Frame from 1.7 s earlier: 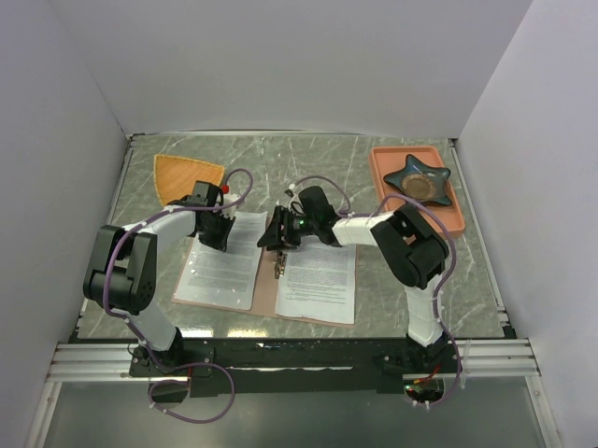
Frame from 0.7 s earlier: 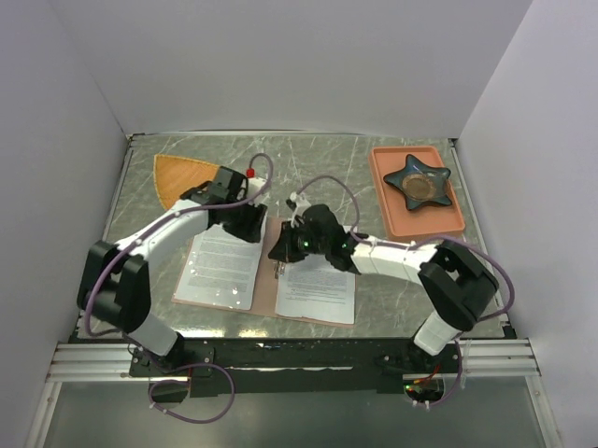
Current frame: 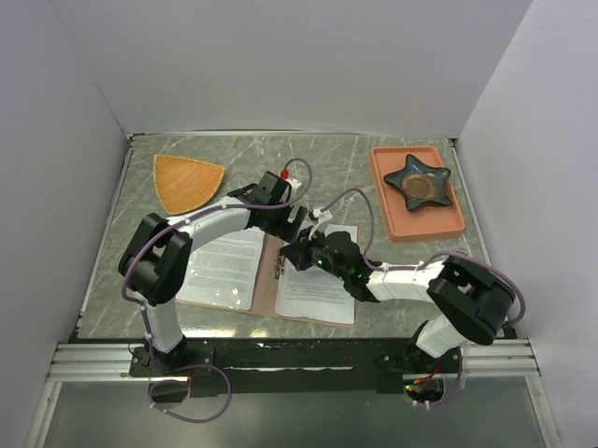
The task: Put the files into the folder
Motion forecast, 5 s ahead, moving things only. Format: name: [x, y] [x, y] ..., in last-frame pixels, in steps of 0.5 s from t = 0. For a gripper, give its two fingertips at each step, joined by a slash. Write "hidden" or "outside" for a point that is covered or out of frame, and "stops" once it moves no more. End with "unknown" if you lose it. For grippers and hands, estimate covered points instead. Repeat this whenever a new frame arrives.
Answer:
robot's right gripper: [280, 249]/[280, 249] [275, 252]/[275, 252] [272, 251]/[272, 251] [265, 257]/[265, 257] [265, 262]/[265, 262] [266, 264]/[266, 264] [267, 266]/[267, 266] [267, 269]/[267, 269] stops

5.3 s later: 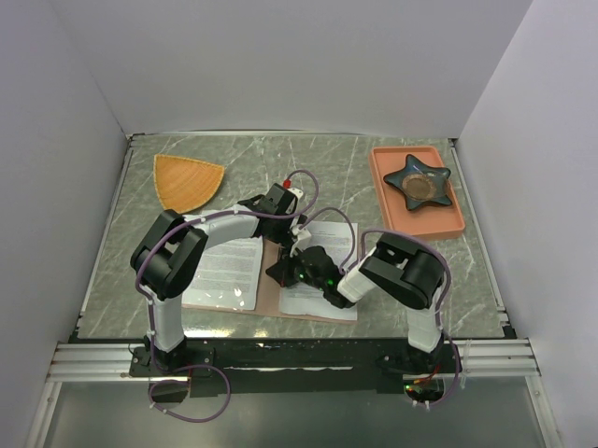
robot's left gripper: [269, 235]/[293, 245] [269, 234]/[292, 244] [266, 232]/[289, 242] [267, 233]/[290, 244] [268, 217]/[293, 230] [210, 184]/[237, 190] [171, 231]/[189, 231] [179, 252]/[196, 253] [176, 255]/[195, 257] [175, 255]/[194, 257] [172, 257]/[192, 258]
robot's right gripper: [270, 272]/[270, 272] [269, 271]/[269, 271] [264, 269]/[264, 269] [266, 266]/[266, 266] [267, 258]/[270, 256] [266, 240]/[283, 235] [272, 257]/[294, 251] [274, 262]/[292, 257] [277, 260]/[285, 257] [278, 257]/[285, 257] [277, 253]/[282, 254]

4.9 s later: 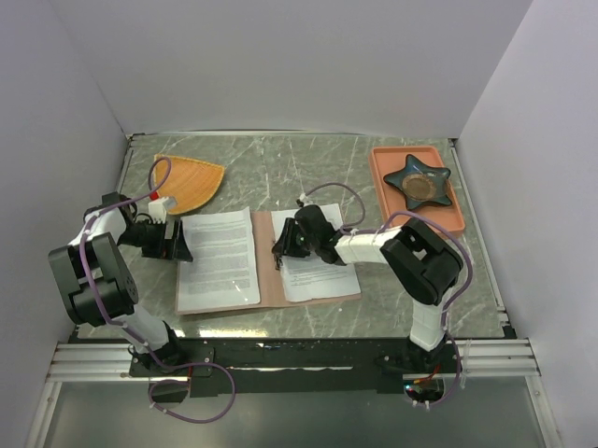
robot's left gripper: [172, 257]/[192, 258] [175, 258]/[194, 259] [162, 234]/[183, 237] [148, 229]/[172, 228] [163, 241]/[189, 243] [165, 243]/[191, 245] [166, 247]/[192, 248] [167, 248]/[193, 250] [167, 248]/[193, 250] [169, 247]/[194, 249] [171, 251]/[195, 252]
robot's right gripper: [276, 253]/[283, 254] [274, 253]/[280, 254] [269, 247]/[298, 244] [245, 242]/[272, 234] [262, 258]/[284, 252] [271, 262]/[288, 259] [274, 261]/[286, 258] [275, 259]/[283, 257] [277, 261]/[285, 260] [279, 262]/[286, 263] [271, 258]/[277, 260]

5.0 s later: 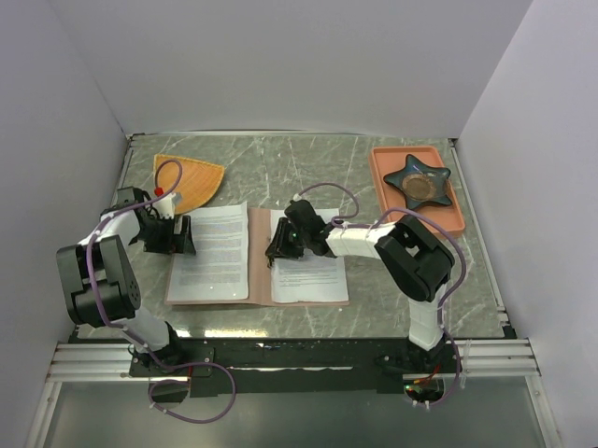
pink clip folder with printed pages: [259, 256] [257, 255] [255, 253] [259, 247] [280, 248] [295, 258] [303, 267] [309, 274] [313, 277] [313, 278] [302, 272]
robot's left gripper: [171, 251]/[195, 252] [176, 248]/[197, 247] [183, 238]/[191, 238] [203, 239]/[211, 240] [233, 219]/[245, 224] [261, 220]/[273, 227] [273, 220]/[283, 228] [321, 255]/[323, 266] [282, 212]/[290, 226] [245, 253]/[261, 269] [241, 258]/[257, 276]
robot's right gripper: [271, 258]/[277, 260] [269, 258]/[276, 259] [269, 258]/[276, 260] [270, 259]/[276, 260] [271, 260]/[273, 260] [279, 269]/[297, 271] [312, 251]/[331, 257] [359, 267]/[380, 281] [374, 271]/[393, 286] [350, 273]/[370, 282] [327, 250]/[345, 257]

